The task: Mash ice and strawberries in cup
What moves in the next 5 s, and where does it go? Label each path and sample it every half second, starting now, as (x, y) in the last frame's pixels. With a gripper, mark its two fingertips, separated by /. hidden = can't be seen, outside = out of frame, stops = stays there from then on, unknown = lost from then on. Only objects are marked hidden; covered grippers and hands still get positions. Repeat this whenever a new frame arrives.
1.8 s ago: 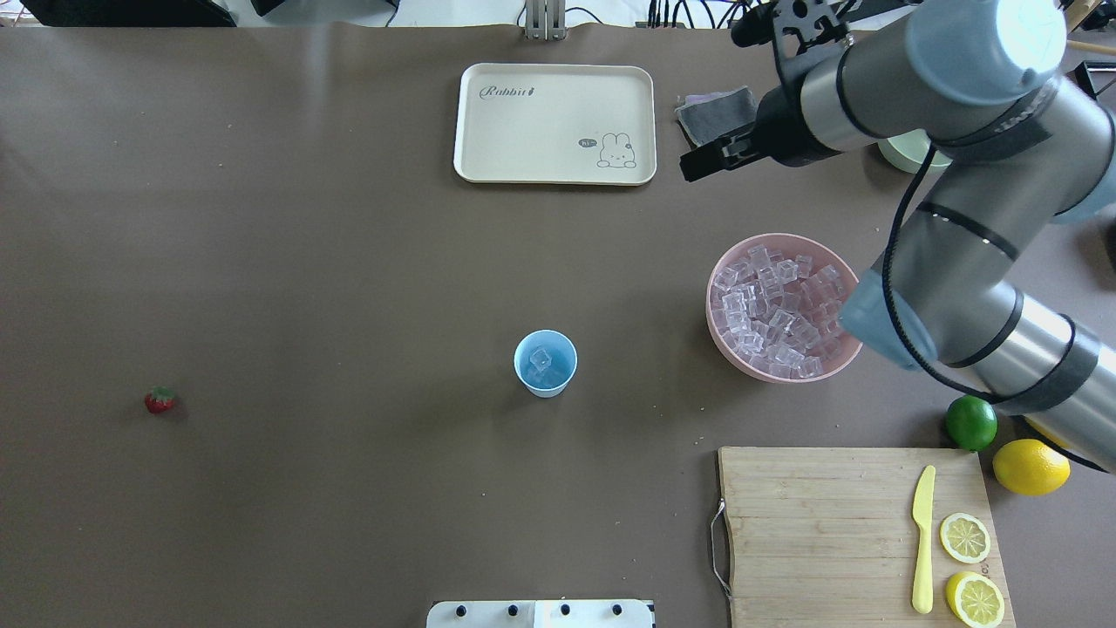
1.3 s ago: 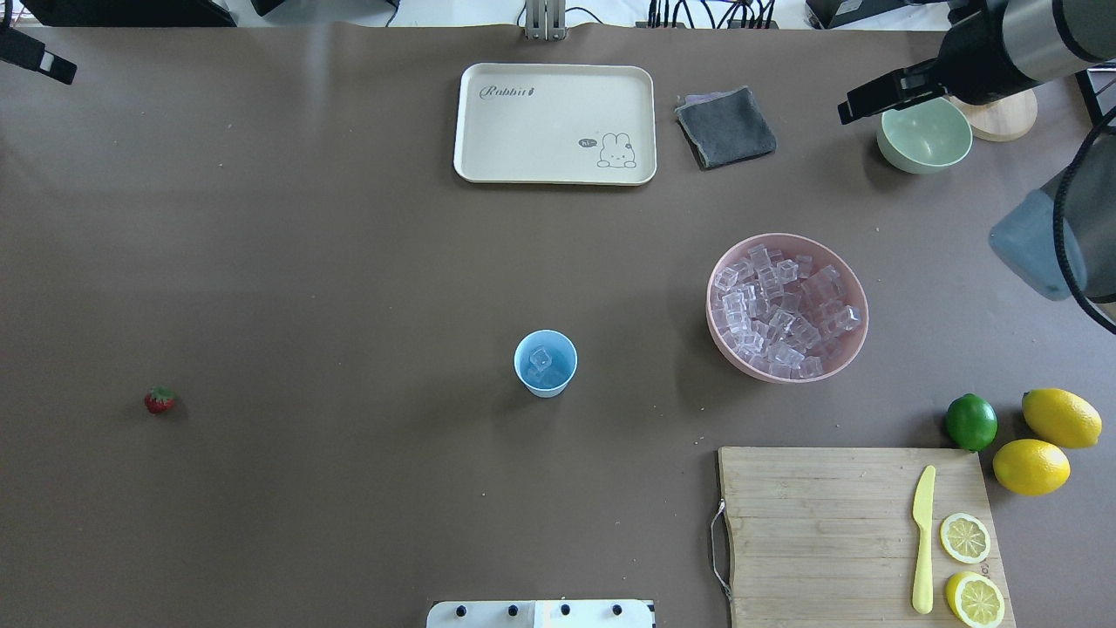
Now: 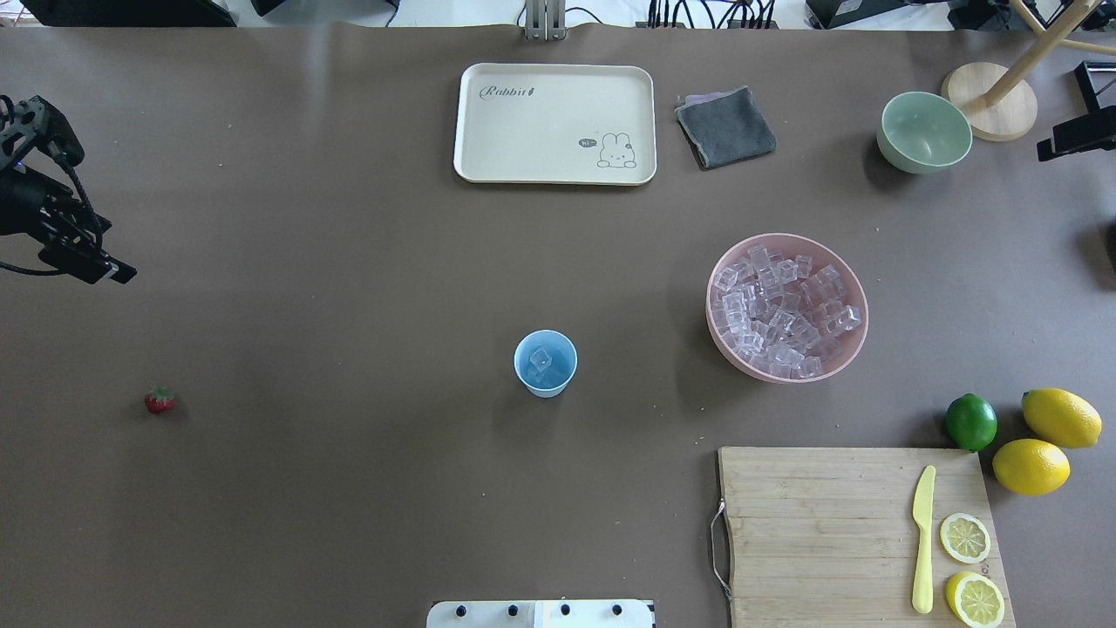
red strawberry: (160, 401) (160, 401) (160, 401) (160, 401) (160, 401) (160, 401) (160, 401) (157, 398) (190, 352) (253, 290) (314, 250)
robot's left gripper: (110, 232)/(132, 276) (120, 251)/(136, 300) (149, 287)/(161, 338) (137, 327)/(143, 381) (147, 357)/(146, 413) (160, 375)/(157, 426) (168, 389)/(165, 428) (161, 396)/(160, 417) (197, 350)/(197, 370) (255, 287)/(258, 306) (320, 242)/(326, 260)
robot's right gripper: (1044, 152)/(1114, 147) (1057, 162)/outside (1069, 156)/outside (1086, 159)/outside (1093, 164)/outside (1099, 167)/outside (1107, 177)/outside (1113, 185)/outside stops

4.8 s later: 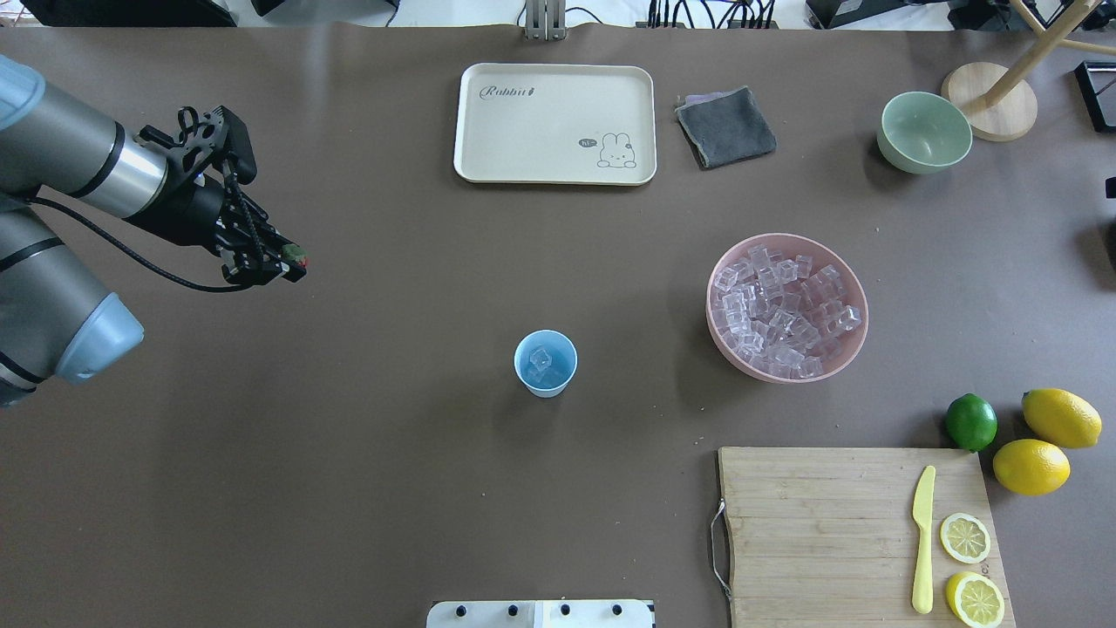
red strawberry: (293, 256) (343, 241) (393, 226) (457, 234) (515, 283) (532, 322) (538, 349) (538, 353) (548, 368) stops
robot's left gripper: (295, 258)/(299, 276) (344, 227)/(351, 245) (387, 214)/(394, 231) (457, 230)/(467, 247) (512, 277)/(524, 294) (529, 311)/(541, 328) (540, 333)/(552, 350) (533, 341)/(545, 360) (539, 348)/(554, 368) (525, 310)/(549, 342) (410, 187)/(435, 217)

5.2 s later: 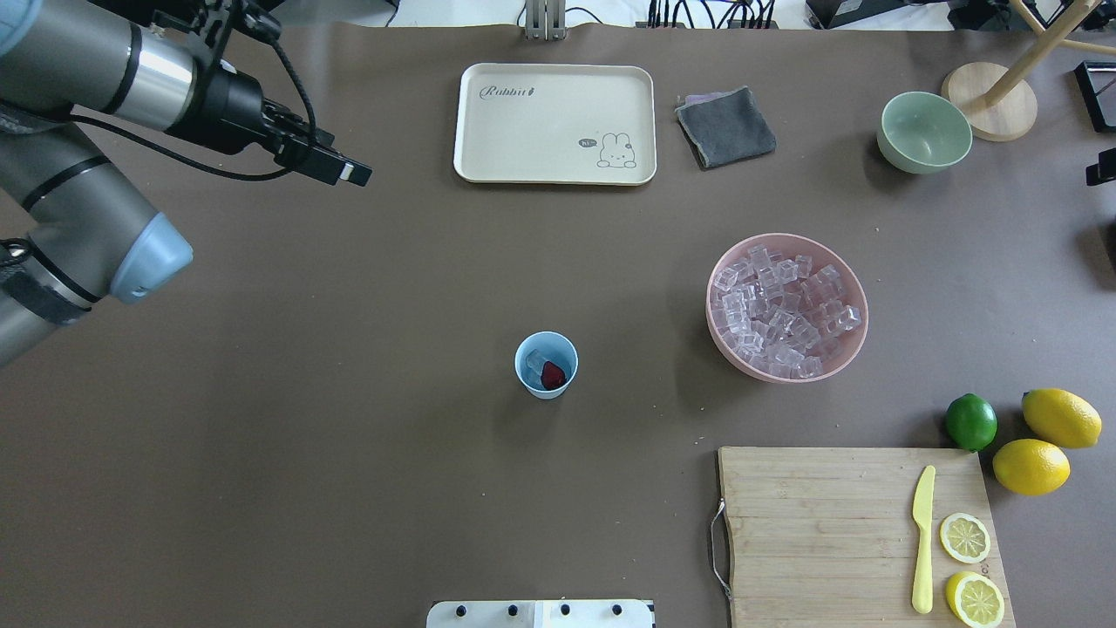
robot's left gripper: (328, 144)/(361, 175) (145, 85)/(184, 103) outside/(16, 81) outside outside outside outside outside outside outside outside
robot's right gripper: (1092, 176)/outside (1086, 174)/outside (1068, 156)/outside (1051, 150)/outside (1043, 139)/outside (1043, 132)/outside stops

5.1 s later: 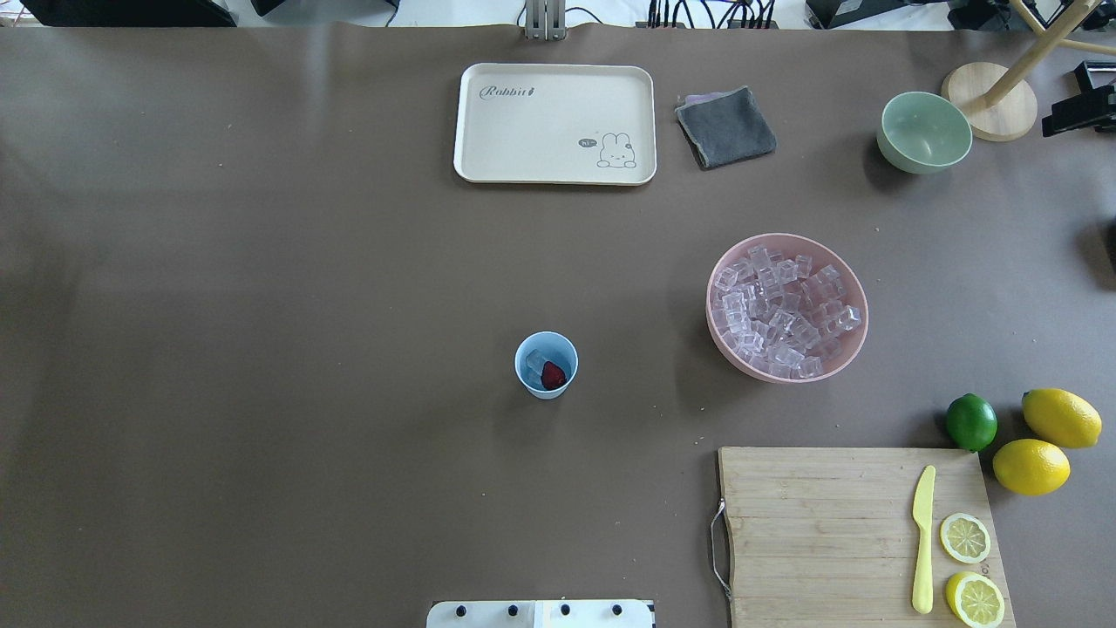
steel muddler with black tip: hidden hidden hidden hidden hidden hidden hidden hidden hidden (187, 41) (377, 93)
robot's left gripper: outside outside outside outside outside outside outside outside outside outside (367, 9)/(380, 18)
robot's right gripper: (1048, 127)/outside (1048, 126)/outside (1046, 123)/outside (1046, 123)/outside (1045, 121)/outside (1046, 118)/outside (1046, 113)/outside (1045, 113)/outside (1059, 128)/outside (1074, 139)/outside (1077, 145)/outside

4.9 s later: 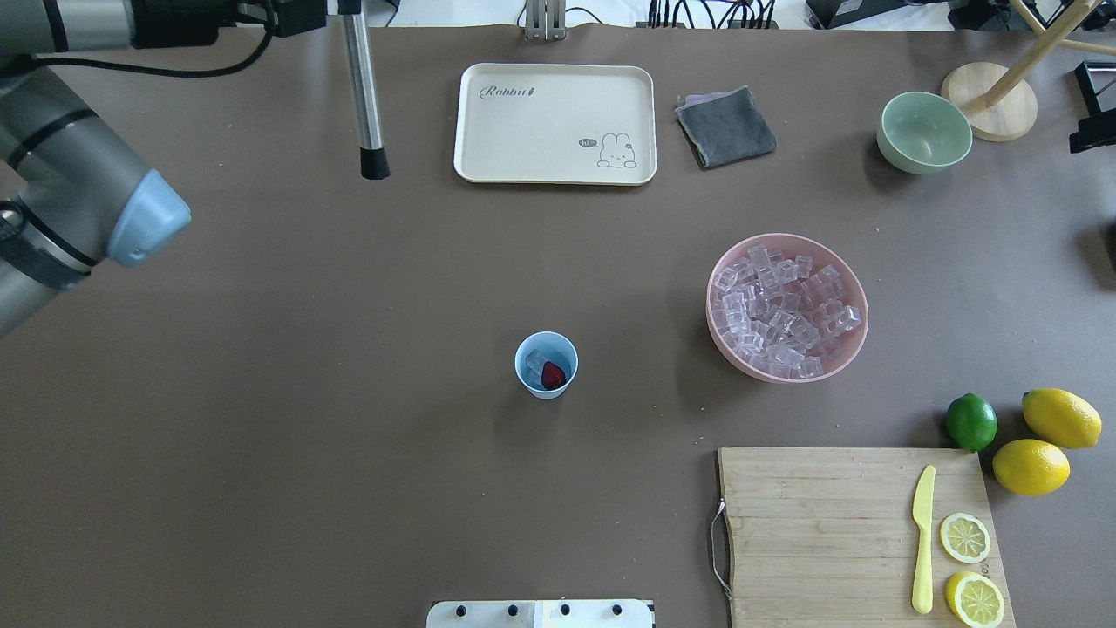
steel muddler with black tip: (363, 78) (466, 185) (508, 261) (527, 302) (531, 311) (530, 301) (523, 282) (524, 281) (527, 288) (534, 287) (539, 284)
robot's left gripper: outside/(359, 2) (464, 115)/(475, 127) (506, 195)/(515, 209) (525, 234)/(534, 248) (528, 244)/(536, 258) (523, 233)/(530, 248) (514, 219)/(522, 235) (515, 216)/(523, 232) (520, 228)/(528, 244) (525, 229)/(533, 245) (533, 221)/(541, 237)
robot's right gripper: (1076, 143)/outside (1087, 162)/outside (1101, 168)/outside (1109, 168)/outside (1114, 169)/outside stops

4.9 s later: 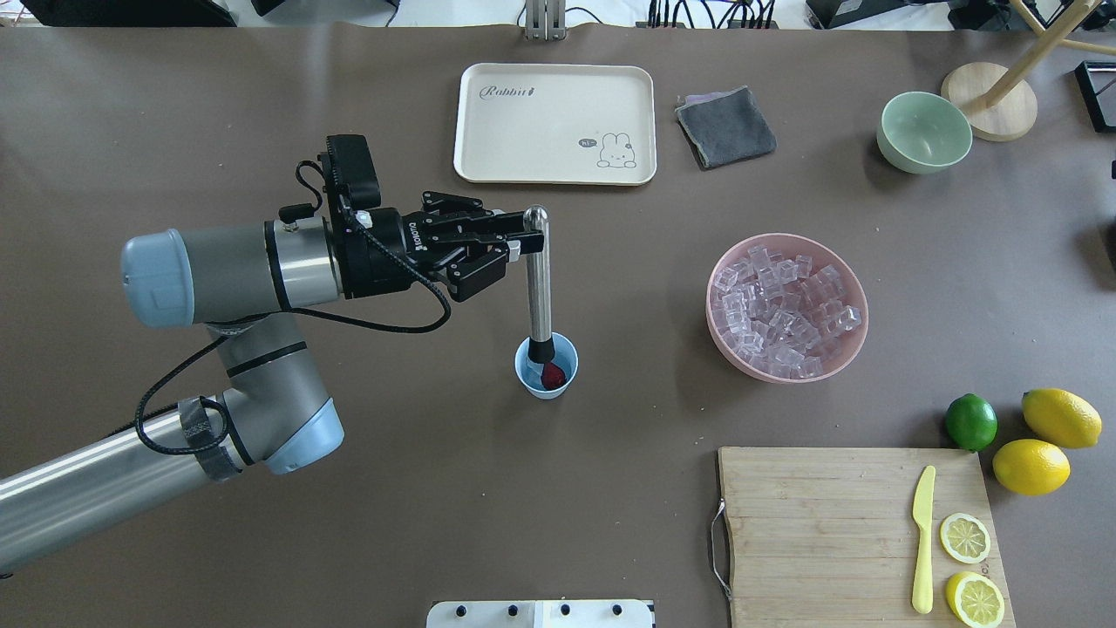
steel muddler with black tip: (539, 286) (541, 274) (546, 262) (545, 265) (547, 269) (545, 272) (546, 274) (546, 279) (546, 289) (551, 302) (551, 302)
robot's left gripper: (532, 223)/(541, 239) (536, 212)/(545, 228) (541, 200)/(550, 215) (540, 207)/(549, 222) (541, 210)/(551, 225) (541, 210)/(551, 225) (542, 213)/(551, 228) (542, 217)/(551, 232) (544, 229)/(554, 244) (549, 241)/(558, 256) (546, 242)/(555, 256)

